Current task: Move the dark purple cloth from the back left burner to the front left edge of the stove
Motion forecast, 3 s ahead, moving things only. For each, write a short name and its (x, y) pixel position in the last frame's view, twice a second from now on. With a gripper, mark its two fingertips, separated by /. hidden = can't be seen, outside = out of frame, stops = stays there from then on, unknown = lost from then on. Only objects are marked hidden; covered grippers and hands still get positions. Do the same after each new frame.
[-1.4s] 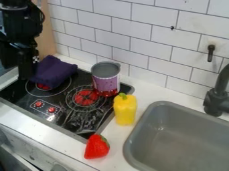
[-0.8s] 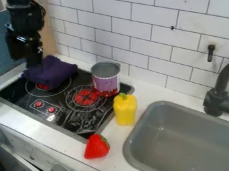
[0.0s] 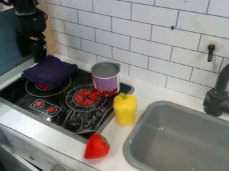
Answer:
dark purple cloth: (50, 71) (50, 71) (48, 74) (41, 81) (35, 88) (30, 89) (24, 90)
black robot gripper: (24, 57)/(40, 63) (30, 65)/(46, 71) (31, 73)/(46, 79) (23, 80)/(39, 87) (15, 88)/(32, 95) (20, 79)/(36, 86) (24, 70)/(40, 76)

